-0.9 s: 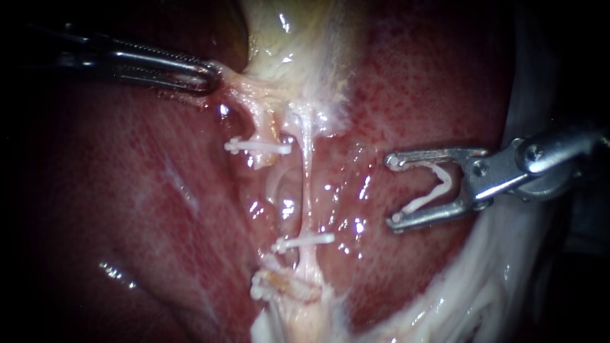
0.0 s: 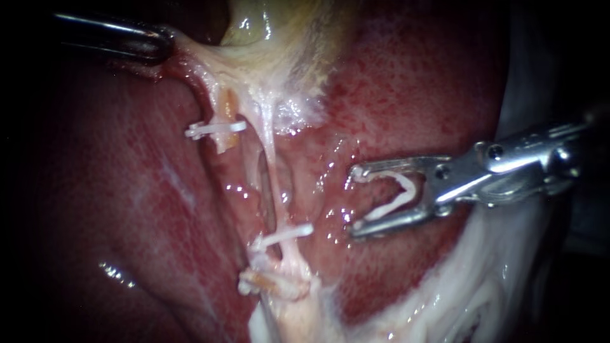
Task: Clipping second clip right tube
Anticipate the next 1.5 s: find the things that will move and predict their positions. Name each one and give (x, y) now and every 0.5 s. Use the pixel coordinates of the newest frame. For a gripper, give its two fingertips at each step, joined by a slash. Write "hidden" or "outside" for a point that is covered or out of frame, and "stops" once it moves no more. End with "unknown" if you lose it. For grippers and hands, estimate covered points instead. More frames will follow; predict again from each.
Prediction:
white surgical clip: (387, 199) (343, 207) (299, 214) (288, 227)
right gripper: (354, 172)/(351, 232) (310, 186)/(308, 239) (266, 199)/(266, 246) (255, 213)/(255, 260)

